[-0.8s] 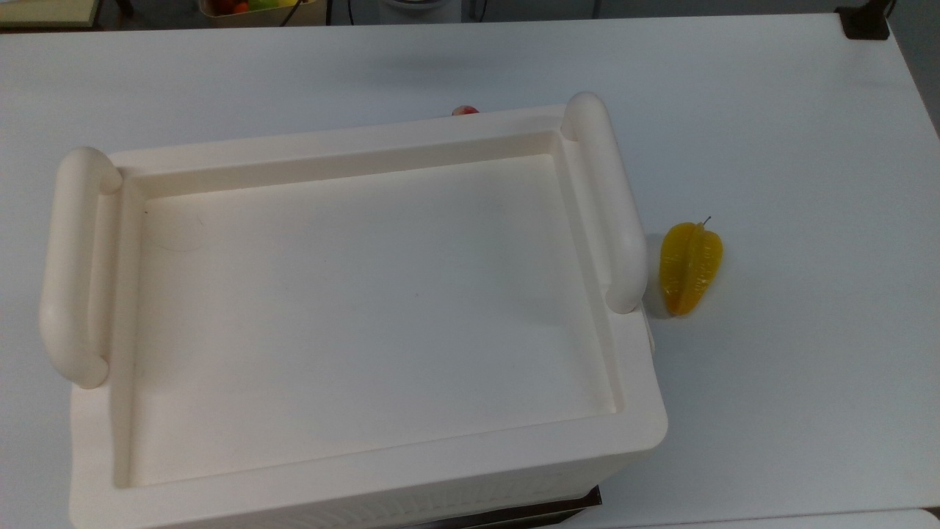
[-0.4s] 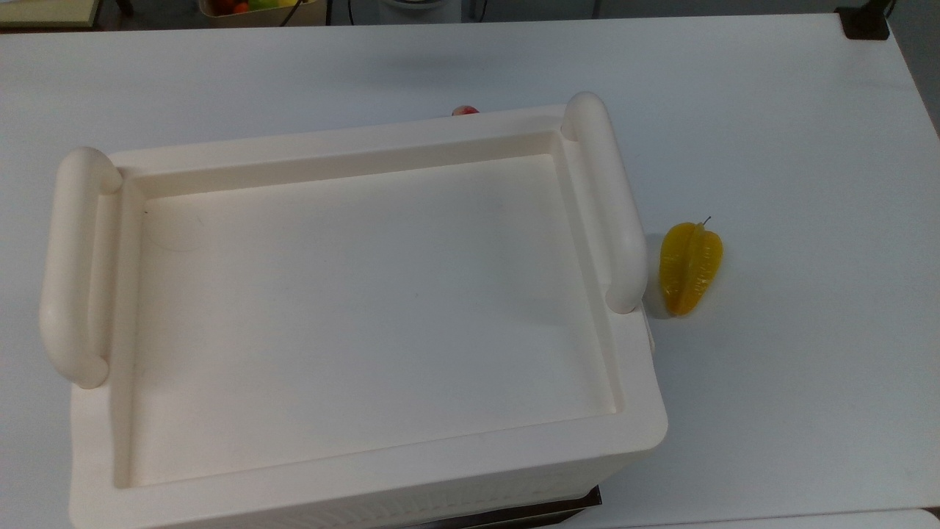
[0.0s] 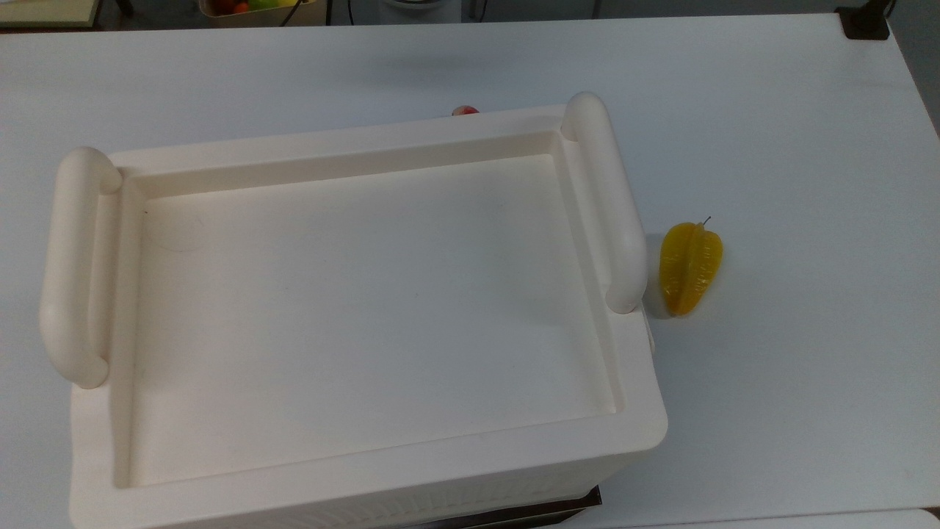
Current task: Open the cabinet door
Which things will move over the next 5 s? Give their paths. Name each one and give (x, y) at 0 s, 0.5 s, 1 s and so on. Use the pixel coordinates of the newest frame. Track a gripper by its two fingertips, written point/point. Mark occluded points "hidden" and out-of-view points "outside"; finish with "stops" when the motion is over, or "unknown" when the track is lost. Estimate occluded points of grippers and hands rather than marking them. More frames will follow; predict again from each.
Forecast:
white cabinet door: hidden hidden hidden hidden hidden hidden (344, 165) (306, 127) (277, 110) (261, 103) (253, 100)
black two-finger gripper: outside outside outside (422, 160)/(536, 151) (483, 175)/(504, 173) (480, 165)/(496, 163) (445, 106)/(463, 102) (346, 43)/(388, 38) (273, 29)/(358, 23) outside outside

